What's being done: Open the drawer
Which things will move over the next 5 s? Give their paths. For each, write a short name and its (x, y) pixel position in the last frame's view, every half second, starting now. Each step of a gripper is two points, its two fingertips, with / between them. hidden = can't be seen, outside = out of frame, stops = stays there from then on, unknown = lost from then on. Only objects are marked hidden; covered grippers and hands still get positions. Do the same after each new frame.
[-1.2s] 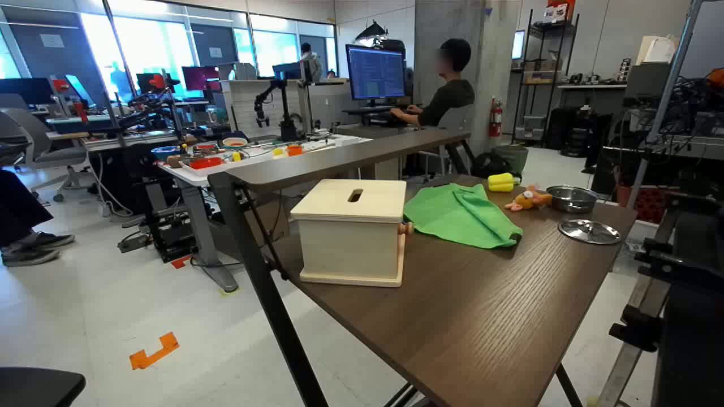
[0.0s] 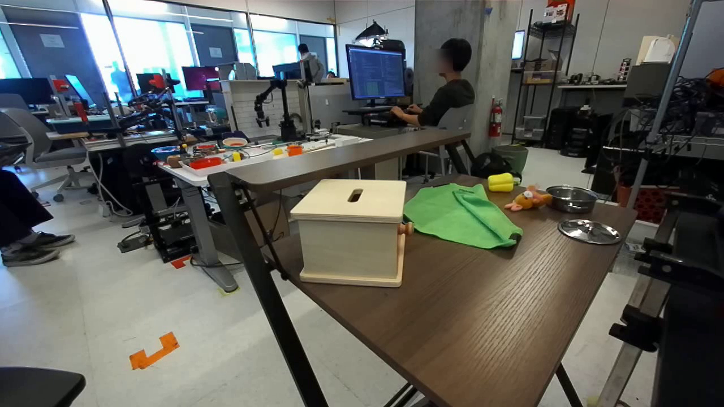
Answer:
gripper: outside outside (566, 74)/(584, 63) (514, 146)/(532, 156) (482, 177)/(493, 198) (454, 190)/(455, 213) (443, 206)/(443, 231) (434, 217)/(433, 243) (420, 230)/(418, 245) (418, 230)/(416, 243) (419, 217)/(416, 243)

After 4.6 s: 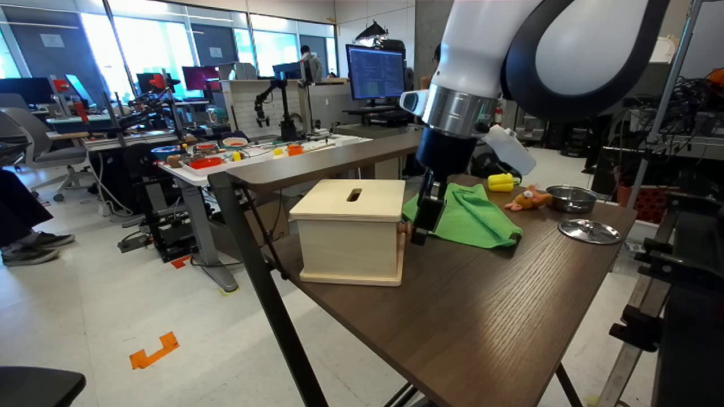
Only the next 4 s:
wooden drawer with red front: (358, 233) (358, 233) (358, 233) (358, 233) (361, 233) (373, 233) (390, 233) (400, 234) (402, 234)
gripper: (418, 227)/(416, 242) (417, 217)/(414, 245) (408, 225)/(405, 245) (406, 237)/(405, 246) (409, 237)/(408, 246) (424, 239)/(424, 247) (442, 240)/(442, 248) (451, 234)/(452, 248) (463, 219)/(466, 247)

